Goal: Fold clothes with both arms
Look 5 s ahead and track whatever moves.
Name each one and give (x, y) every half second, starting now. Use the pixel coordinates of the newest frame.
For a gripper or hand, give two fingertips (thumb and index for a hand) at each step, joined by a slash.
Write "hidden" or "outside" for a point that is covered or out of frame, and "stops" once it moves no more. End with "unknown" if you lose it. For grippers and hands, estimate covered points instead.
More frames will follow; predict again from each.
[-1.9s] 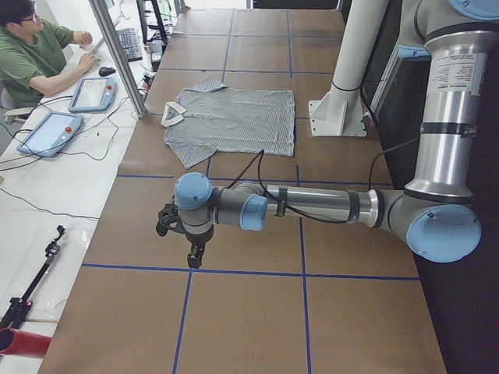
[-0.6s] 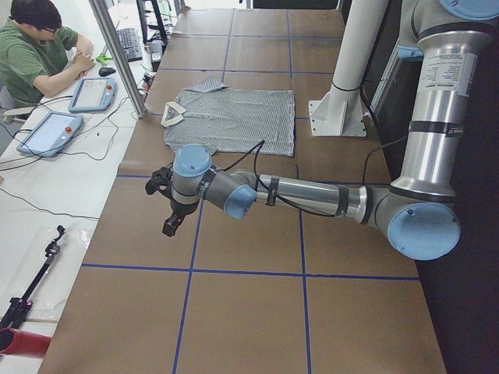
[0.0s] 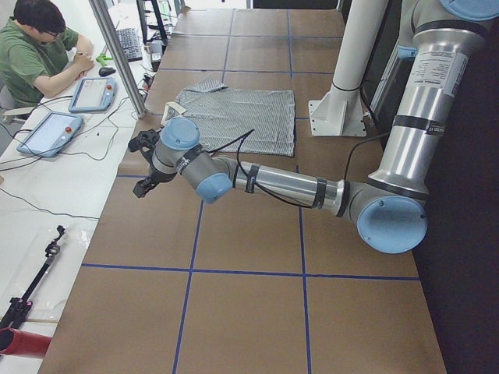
human hand on the right: (80, 51)/(85, 56) (80, 51)/(85, 56) (80, 51)/(84, 56) (80, 51)/(84, 56) (80, 51)/(84, 56) (80, 51)/(83, 57) (80, 51)/(83, 57) (80, 51)/(83, 57) (73, 46)/(74, 48) (65, 40)/(64, 38) (58, 34)/(54, 28)
robot's right gripper: (223, 5)/outside (209, 16)/(208, 11) (202, 44)/(205, 39) (201, 68)/(204, 63) (203, 76)/(206, 72) (206, 79)/(208, 75) (207, 80)/(209, 76) (208, 81)/(209, 77) (208, 79)/(208, 79) (203, 81)/(203, 81) (198, 92)/(198, 92)

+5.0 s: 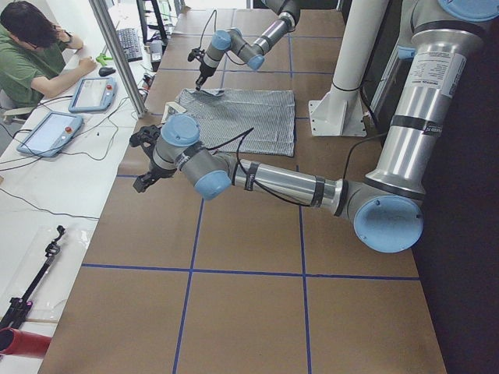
human hand on the right: (58, 34)/(54, 28) (55, 24)/(48, 17) (52, 14)/(42, 6) (54, 12)/(45, 5) (57, 15)/(50, 7) (61, 16)/(55, 8) (58, 13)/(52, 6) (56, 11)/(49, 4) (56, 12)/(49, 6) (56, 15)/(48, 9) (55, 17)/(48, 12)
robot's left gripper: (142, 190)/(165, 175) (142, 189)/(165, 175) (146, 185)/(168, 171) (163, 166)/(176, 150) (177, 157)/(182, 144) (180, 162)/(183, 152) (181, 168)/(184, 158) (183, 169)/(186, 160) (185, 169)/(188, 161) (187, 165)/(188, 163) (187, 150)/(187, 150)
robot's right gripper: (198, 92)/(198, 92) (198, 97)/(198, 96) (191, 91)/(195, 83) (189, 58)/(191, 50) (197, 42)/(197, 35) stops

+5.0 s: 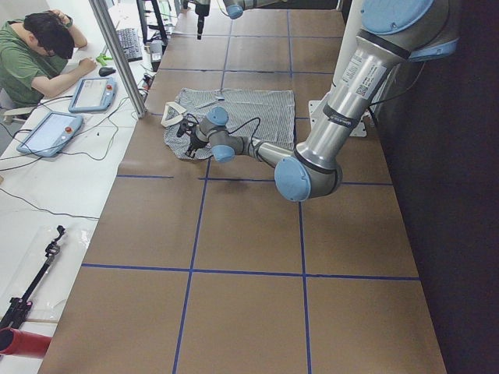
human hand on the right: (55, 17)/(48, 12) (51, 13)/(44, 8) (50, 14)/(43, 9) (50, 15)/(42, 11) (50, 14)/(42, 9) (49, 13)/(42, 7) (47, 15)/(39, 10) (47, 13)/(39, 8) (47, 11)/(40, 6) (63, 37)/(66, 38) (69, 55)/(77, 59)
robot's left gripper: (187, 150)/(187, 150) (193, 126)/(193, 126) (194, 123)/(195, 119) (201, 117)/(205, 104) (224, 115)/(230, 100) (259, 131)/(263, 115) (278, 148)/(279, 135) (285, 154)/(286, 144) (287, 156)/(287, 147) stops
robot's right gripper: (199, 41)/(200, 34) (199, 42)/(200, 34) (200, 42)/(200, 35) (205, 48)/(206, 41) (235, 65)/(237, 59) (272, 83)/(275, 78) (286, 89)/(287, 83) stops

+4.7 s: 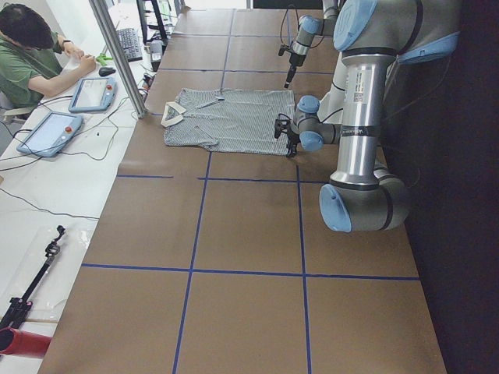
human hand on the left: (90, 56)/(96, 61) (90, 57)/(96, 61) (90, 57)/(96, 61) (78, 52)/(83, 54) (50, 40)/(52, 35) (25, 30)/(24, 20) (20, 30)/(21, 20) (27, 30)/(28, 22) (33, 31)/(36, 24) (38, 32)/(41, 25) (33, 32)/(36, 25)
human hand on the right: (73, 54)/(82, 57) (66, 57)/(74, 61) (59, 60)/(66, 64) (55, 62)/(61, 66) outside outside outside outside outside outside outside
robot's left gripper: (288, 157)/(288, 149) (289, 155)/(290, 151) (290, 151)/(290, 151) (290, 150)/(290, 149) (290, 150)/(290, 149) (291, 146)/(291, 145) (302, 113)/(302, 113) (293, 94)/(293, 94) (255, 101)/(255, 100) (224, 113)/(225, 113) (207, 131)/(207, 130)
robot's right gripper: (286, 89)/(287, 83) (285, 89)/(287, 83) (286, 91)/(288, 87) (288, 95)/(290, 90) (289, 95)/(290, 93) (288, 90)/(288, 89) (296, 59)/(296, 59) (295, 47)/(295, 46) (256, 51)/(256, 51) (227, 62)/(228, 62) (212, 77)/(212, 77)

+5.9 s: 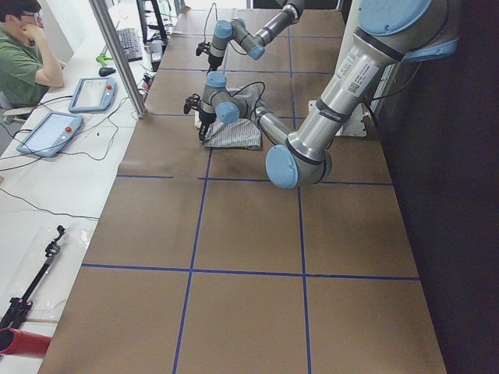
striped polo shirt: (231, 117) (231, 117) (231, 117) (231, 117) (231, 117) (231, 117) (231, 117) (231, 117) (228, 121) (223, 126) (211, 132)
human hand on the left: (24, 31)/(26, 24) (16, 33)/(19, 26) (15, 33)/(18, 26) (15, 33)/(19, 26) (14, 34)/(19, 27) (14, 35)/(18, 28) (13, 35)/(18, 28) (13, 35)/(18, 28) (14, 35)/(18, 28) (16, 34)/(19, 27) (23, 31)/(25, 24)
robot's left gripper: (202, 140)/(202, 139) (201, 142)/(208, 131) (218, 142)/(225, 128) (239, 146)/(240, 136) (246, 148)/(247, 139) (249, 150)/(250, 142) (252, 149)/(253, 141) (254, 145)/(254, 144) (251, 148)/(251, 148) (219, 159)/(219, 159) (178, 160)/(179, 159)
robot's right gripper: (210, 83)/(210, 82) (206, 83)/(209, 75) (206, 72)/(208, 64) stops

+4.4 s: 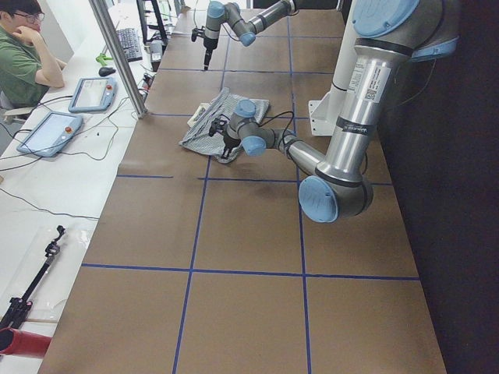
striped polo shirt: (225, 125) (212, 132) (208, 135) (204, 138) (203, 139) (203, 139) (203, 139) (203, 139) (203, 139) (210, 132) (217, 125)
human hand on the left: (15, 34)/(19, 27) (22, 32)/(24, 25) stops
robot's left gripper: (225, 158)/(225, 158) (184, 160)/(184, 160) (163, 161)/(163, 161) (156, 165)/(163, 156) (156, 166)/(167, 154) (157, 168)/(168, 156) (157, 168)/(168, 155) stops
robot's right gripper: (206, 71)/(209, 63) (206, 71)/(209, 63) (203, 69)/(205, 61) (203, 76)/(205, 68) (194, 92)/(200, 87) (196, 105)/(203, 101) (201, 110)/(207, 106) (203, 112)/(209, 109) (206, 111)/(207, 111) (212, 105)/(213, 105) (231, 99)/(232, 99)

